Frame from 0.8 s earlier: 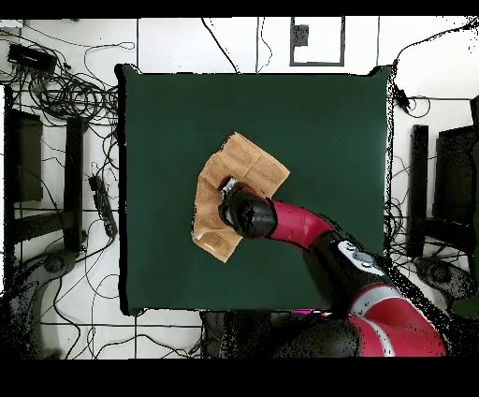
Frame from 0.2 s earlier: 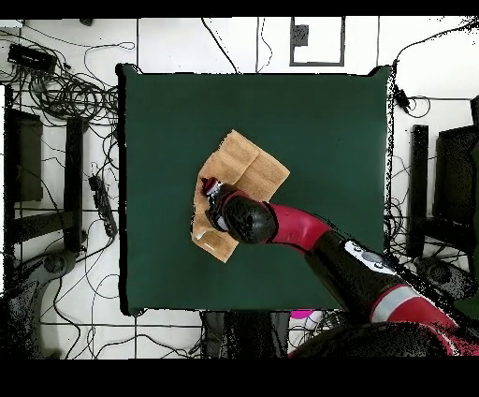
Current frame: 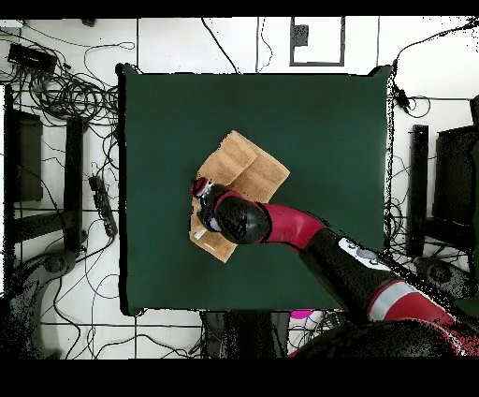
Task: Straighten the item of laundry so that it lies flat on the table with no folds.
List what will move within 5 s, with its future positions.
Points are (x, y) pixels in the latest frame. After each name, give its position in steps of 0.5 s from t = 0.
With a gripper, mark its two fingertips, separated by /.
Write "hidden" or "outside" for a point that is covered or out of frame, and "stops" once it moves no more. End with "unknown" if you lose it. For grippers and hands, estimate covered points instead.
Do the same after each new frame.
tan towel: (234, 194) (228, 197) (221, 197) (217, 197) (219, 196) (226, 192) (234, 186) (235, 185) (234, 185) (224, 186) (223, 186)
gripper: (192, 181)/(202, 189) (158, 184)/(170, 190) (134, 182)/(147, 187) (147, 182)/(161, 186) (176, 193)/(189, 198) (191, 184)/(204, 189) (203, 177)/(216, 182) (204, 176)/(216, 182) (198, 175)/(210, 181) (168, 180)/(181, 185) (168, 178)/(181, 184)

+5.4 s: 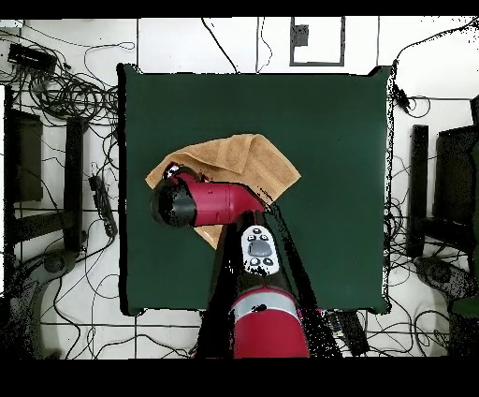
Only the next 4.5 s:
tan towel: (223, 186) (223, 186) (223, 186) (223, 186) (223, 186) (223, 185) (224, 183) (223, 178) stops
gripper: (186, 165)/(200, 172) (208, 158)/(221, 166) (222, 171)/(234, 178) (223, 174)/(235, 181) (223, 175)/(235, 180) (226, 169)/(239, 174) (250, 149)/(262, 155) (262, 130)/(275, 138) (253, 123)/(265, 131) (243, 116)/(257, 124)

